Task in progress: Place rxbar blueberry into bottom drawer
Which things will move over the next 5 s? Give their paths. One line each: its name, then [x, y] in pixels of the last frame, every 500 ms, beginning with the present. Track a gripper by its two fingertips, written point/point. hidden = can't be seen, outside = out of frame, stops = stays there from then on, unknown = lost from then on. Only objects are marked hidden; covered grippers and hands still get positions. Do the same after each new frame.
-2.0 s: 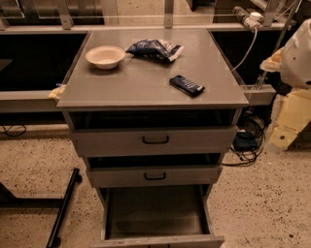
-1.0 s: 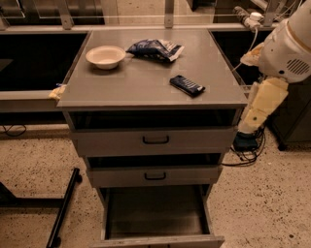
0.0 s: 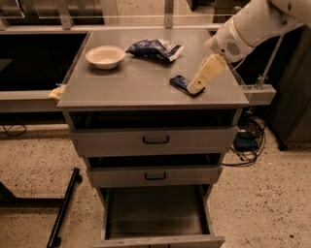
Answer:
robot gripper with yellow fingers: [191, 91]/[193, 81] [185, 87]/[189, 78] [181, 87]/[186, 77] [179, 89]/[185, 78] [177, 91]/[184, 79] [174, 92]/[183, 81] [173, 95]/[183, 83] [174, 95]/[183, 83] [175, 96]/[184, 84] [177, 95]/[184, 84] [178, 91]/[183, 84]

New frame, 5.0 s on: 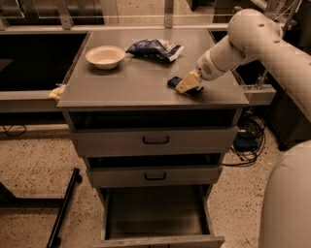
dark blue rxbar blueberry bar: [186, 87] [190, 87] [190, 86] [188, 84] [194, 95] [203, 120] [210, 146] [209, 152] [200, 167] [190, 183] [183, 193]
robot gripper with yellow fingers: [178, 91]/[183, 84] [183, 92]/[187, 85] [184, 91]/[187, 82] [183, 88]/[186, 78] [190, 101]/[191, 86] [201, 127]/[200, 109] [207, 154]/[204, 134] [206, 160]/[202, 140] [198, 176]/[194, 157] [188, 191]/[185, 173] [181, 200]/[178, 184]

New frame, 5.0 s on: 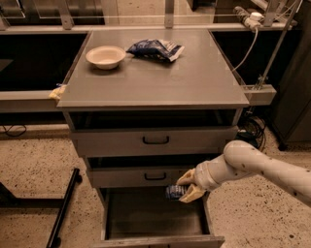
dark blue rxbar blueberry bar: [183, 193] [182, 199] [180, 206] [176, 213] [172, 221] [170, 219] [169, 217] [169, 217] [170, 217] stops
robot gripper with yellow fingers: [181, 200]/[178, 184] [181, 206]/[178, 190] [178, 213]/[175, 197] [174, 220]/[171, 205] [170, 227]/[168, 213] [168, 226]/[166, 212] [167, 224]/[164, 210] [167, 224]/[165, 210] [168, 224]/[166, 210] stops

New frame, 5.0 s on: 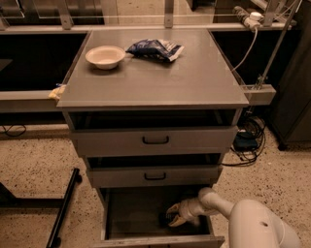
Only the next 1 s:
robot gripper with yellow fingers: [170, 225]/[167, 212] [170, 225]/[167, 211] [170, 225]/[168, 206]

